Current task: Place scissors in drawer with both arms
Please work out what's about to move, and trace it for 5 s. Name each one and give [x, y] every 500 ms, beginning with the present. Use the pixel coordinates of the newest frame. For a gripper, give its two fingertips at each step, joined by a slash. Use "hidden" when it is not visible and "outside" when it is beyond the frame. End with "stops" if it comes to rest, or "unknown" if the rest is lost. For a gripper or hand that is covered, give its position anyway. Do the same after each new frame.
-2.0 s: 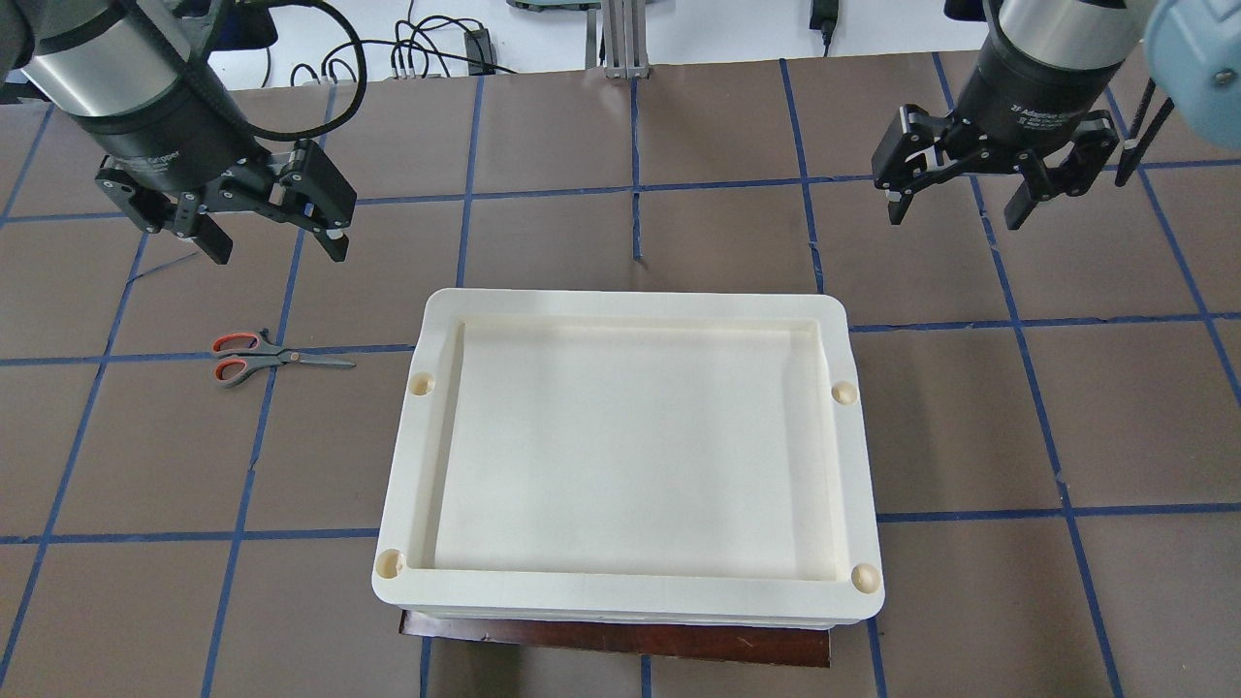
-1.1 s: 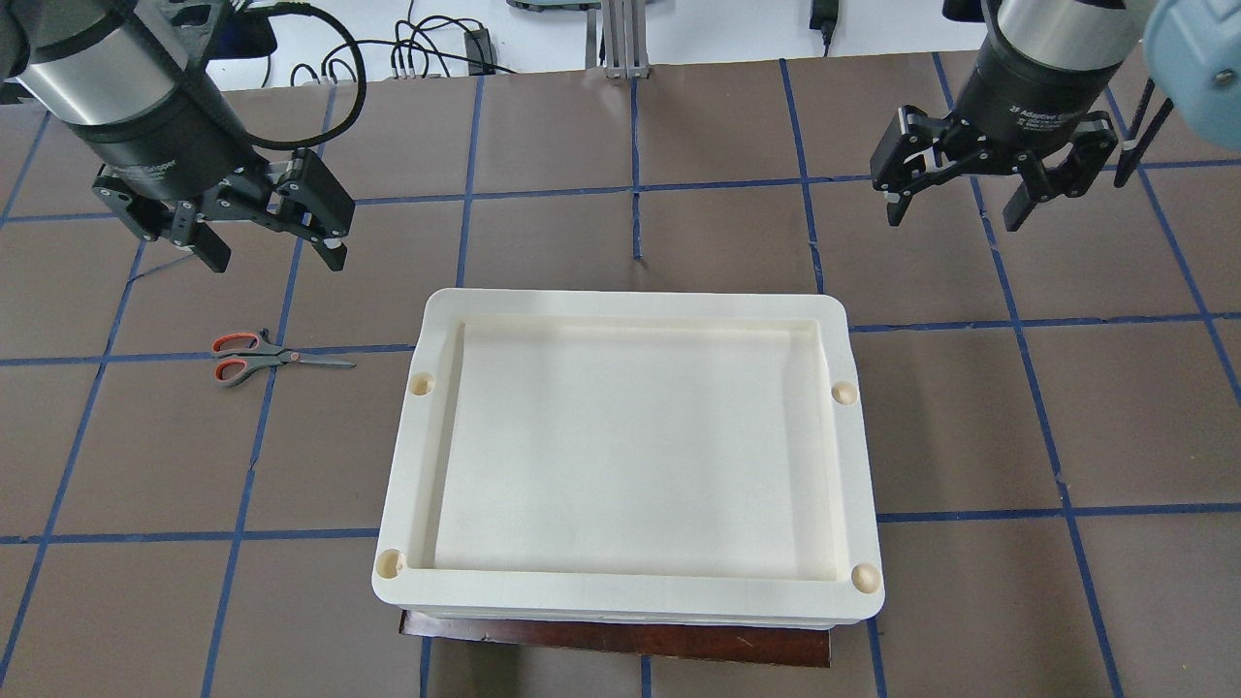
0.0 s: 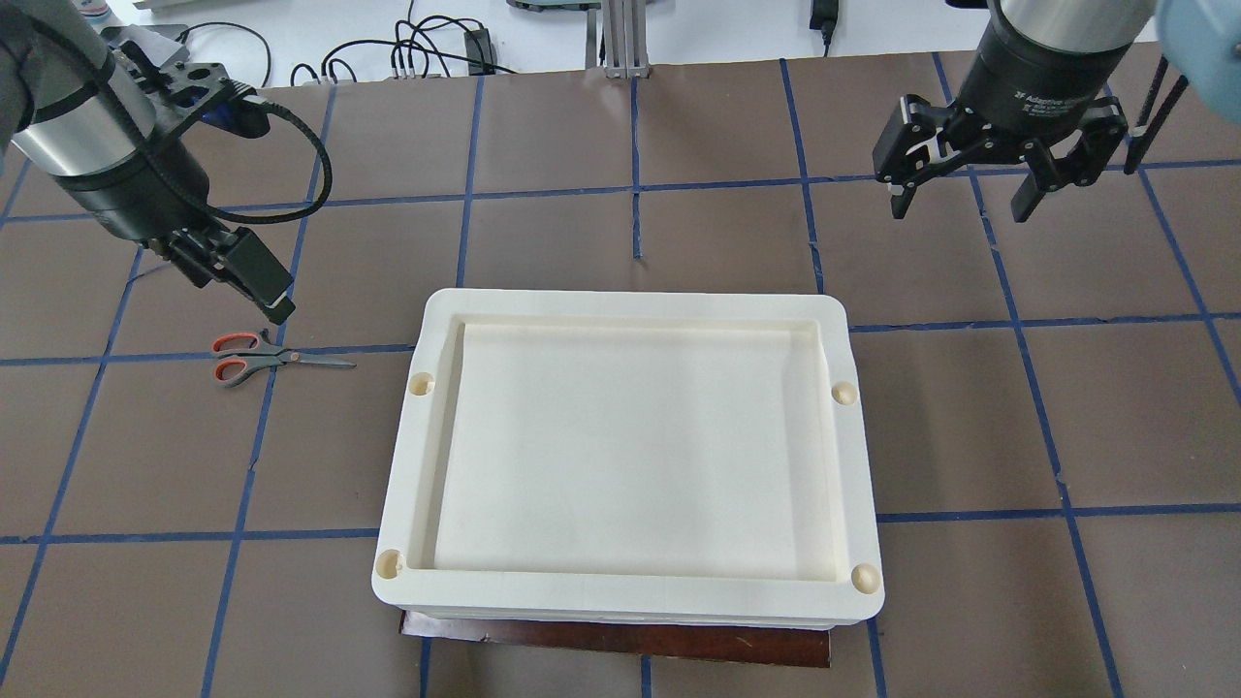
robot's left gripper: [215, 282]/[285, 314] [224, 290]/[262, 342] [245, 288]/[259, 349] [244, 301]/[247, 362] [274, 319]/[267, 377] [283, 326]/[270, 383] [286, 332]/[273, 383] [286, 345]/[279, 373] [284, 344]/[279, 366] [277, 333]/[273, 353] [275, 329]/[270, 349]
robot's right gripper: [898, 211]/[1009, 214] [775, 188]/[871, 181] [697, 216]/[767, 185] [691, 262]/[743, 221] [678, 287]/[722, 245] [669, 304]/[704, 256] [664, 324]/[692, 274] [666, 335]/[692, 285] [666, 339]/[692, 290] stops

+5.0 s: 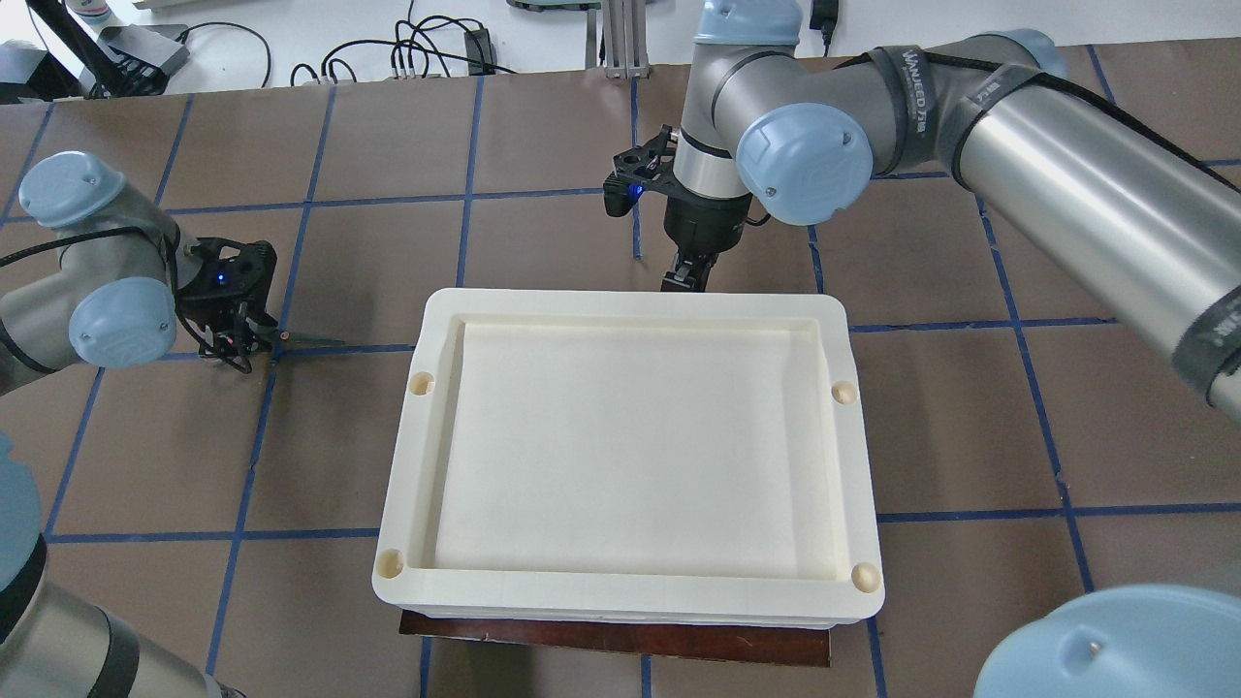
red and grey scissors: [262, 337] [260, 336] [257, 327] [252, 322] [249, 315] [250, 303] [251, 289] [258, 280] [261, 272] [273, 261] [305, 240]
wooden drawer with white handle: hidden hidden hidden hidden hidden hidden hidden hidden [632, 386] [632, 361] [634, 338]
robot's left gripper: [274, 329]/[270, 349] [273, 326]/[268, 346] [267, 318]/[262, 338] [265, 314]/[260, 335] [260, 309]/[255, 330] [261, 294]/[256, 315] [263, 282]/[257, 303] [270, 270]/[265, 292] [273, 265]/[268, 287] [287, 253]/[283, 276] [316, 230]/[311, 254]
robot's right gripper: [668, 343]/[694, 295] [670, 349]/[695, 301] [670, 348]/[695, 300] [671, 346]/[695, 298] [671, 347]/[695, 299] [672, 352]/[696, 303] [676, 339]/[699, 289] [673, 318]/[696, 268] [672, 296]/[696, 247] [668, 271]/[692, 224] [667, 250]/[691, 204]

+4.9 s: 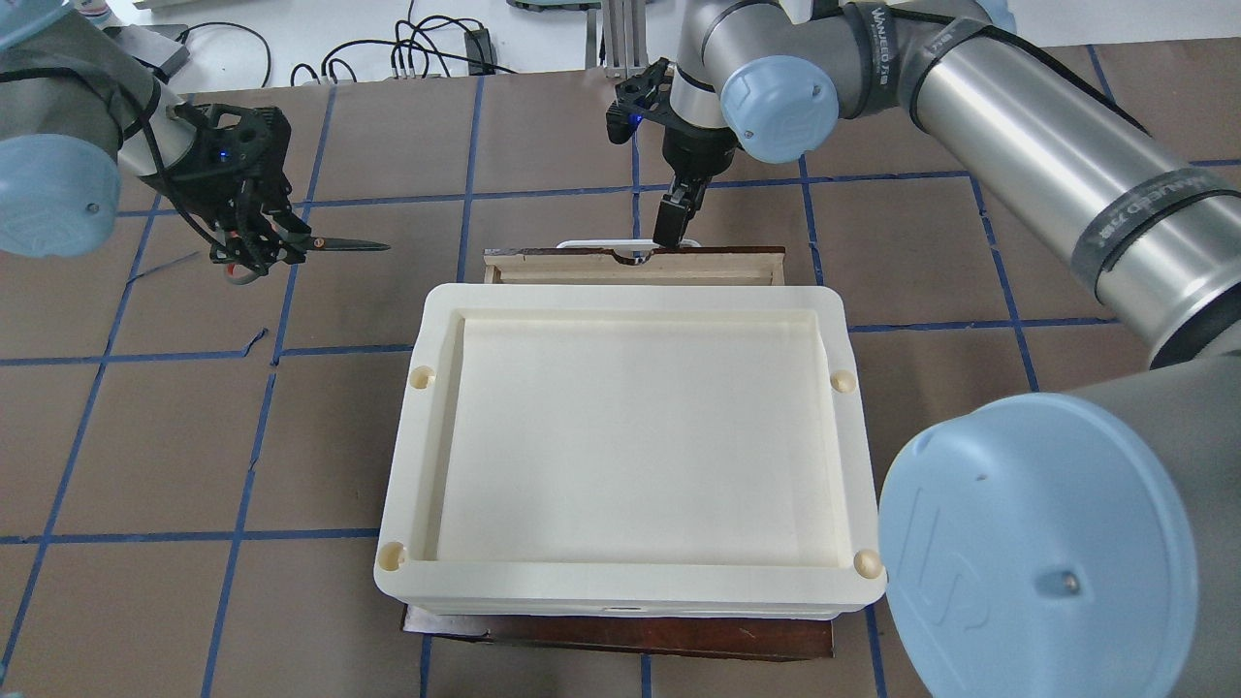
red and grey scissors: [297, 244] [332, 228] [378, 217] [401, 215] [431, 219] [473, 227] [531, 238] [586, 257] [610, 283] hidden hidden
wooden drawer with white handle: [634, 343] [636, 320] [638, 307] stops
robot's left gripper: [309, 234]/[304, 258] [340, 219]/[335, 243] [382, 204]/[379, 229] [398, 202]/[396, 227] [426, 204]/[425, 229] [475, 210]/[475, 234] [537, 222]/[538, 247] [588, 243]/[589, 267] [616, 273]/[616, 296] [622, 295]/[622, 317] [618, 256]/[619, 315]
robot's right gripper: [667, 254]/[692, 208] [670, 234]/[695, 189] [670, 220]/[695, 176] [670, 212]/[695, 168] [677, 197]/[703, 152] [735, 140]/[770, 93] [812, 145]/[869, 103] [871, 169]/[957, 141] [911, 186]/[1014, 167] [900, 188]/[1003, 172] [891, 188]/[993, 174]

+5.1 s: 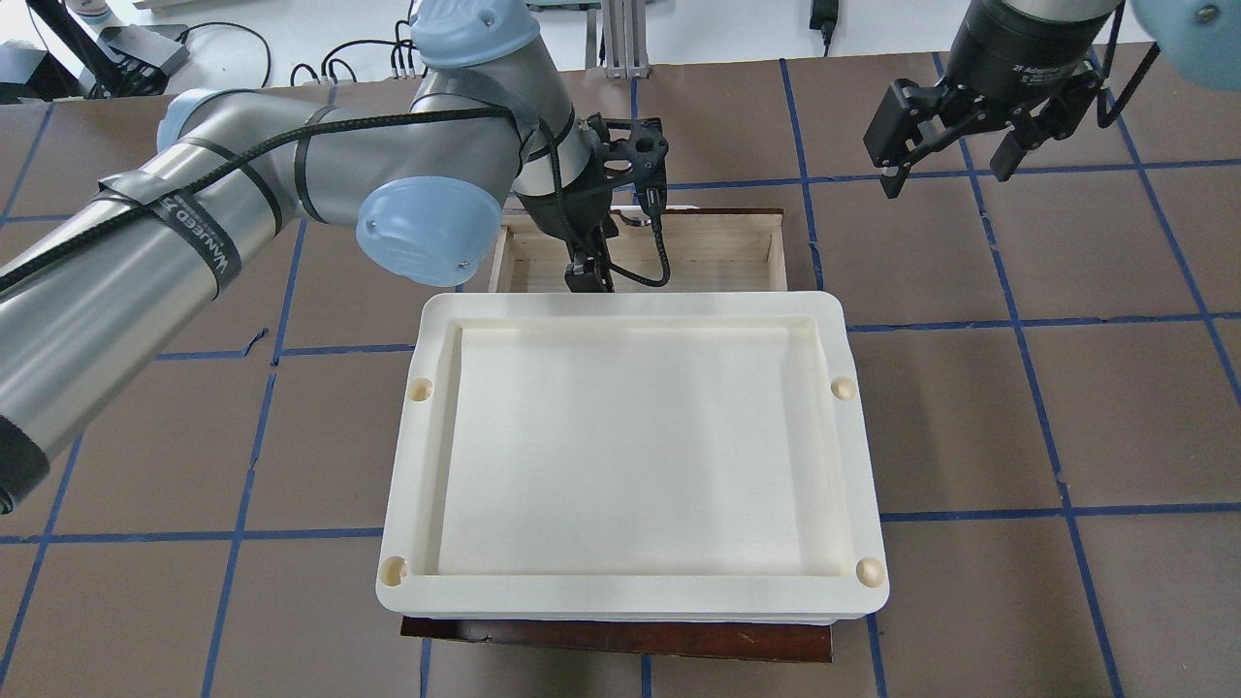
robot's left gripper: [610, 239]/[614, 308] [535, 204]/[553, 272] [385, 187]/[424, 243] [292, 219]/[362, 252] [247, 253]/[345, 257] [215, 254]/[319, 243] [228, 266]/[334, 256] [228, 274]/[334, 267] stops
robot's right gripper: [891, 189]/[993, 175] [895, 190]/[997, 175] [875, 169]/[972, 153] [819, 96]/[903, 75] [775, 103]/[845, 82] [760, 137]/[823, 117] [734, 175]/[794, 156] [732, 195]/[790, 174] [733, 208]/[794, 189] [735, 217]/[797, 200] [740, 234]/[803, 217]

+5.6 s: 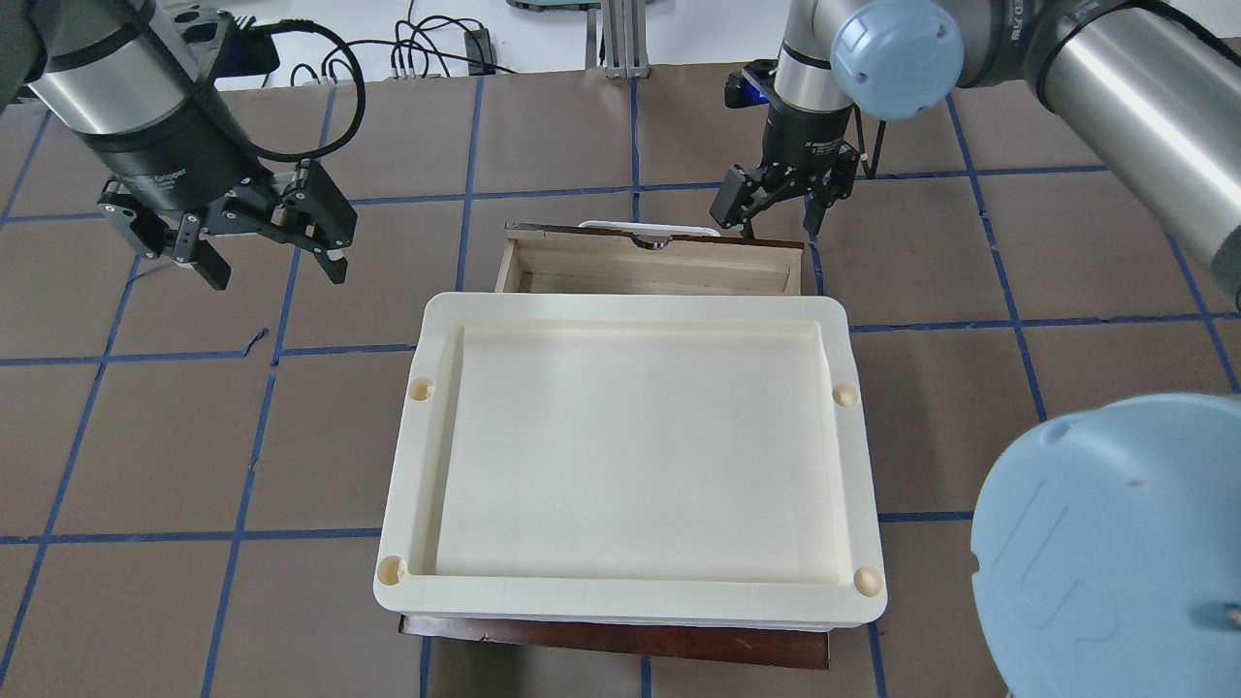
wooden drawer with white handle: [646, 330] [644, 340] [642, 359] [640, 373] [639, 383] [638, 393] [637, 401] stops
robot's right gripper: [743, 250]/[808, 233] [739, 264]/[805, 247] [723, 275]/[791, 257] [719, 282]/[788, 263] [720, 292]/[790, 274] [718, 302]/[788, 285] [714, 308]/[784, 294] [709, 315]/[781, 300] [711, 325]/[782, 310] [711, 323]/[782, 308] [707, 288]/[781, 272]

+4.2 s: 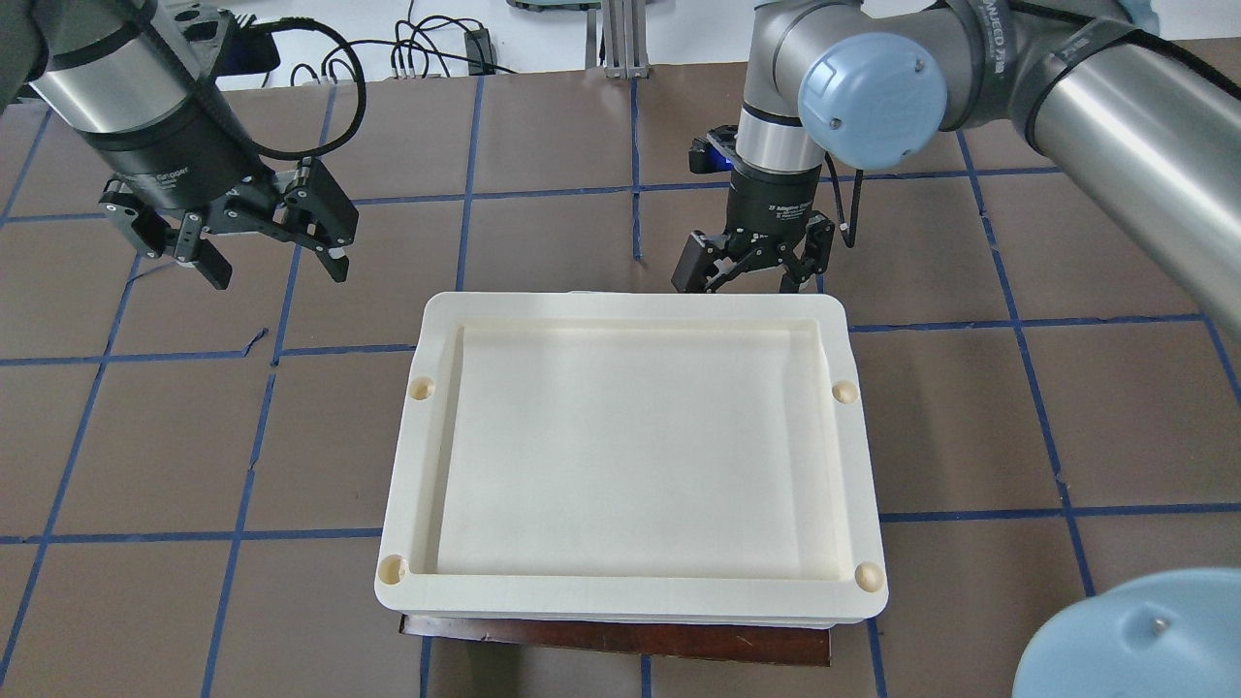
robot's right gripper: [711, 326]/[782, 311] [709, 312]/[782, 296] [707, 284]/[780, 268] [705, 290]/[776, 274] [706, 298]/[776, 283] [709, 313]/[780, 298] [711, 325]/[783, 310] [712, 333]/[784, 319] [712, 334]/[785, 318] [714, 271]/[788, 254] [786, 188]/[870, 174]

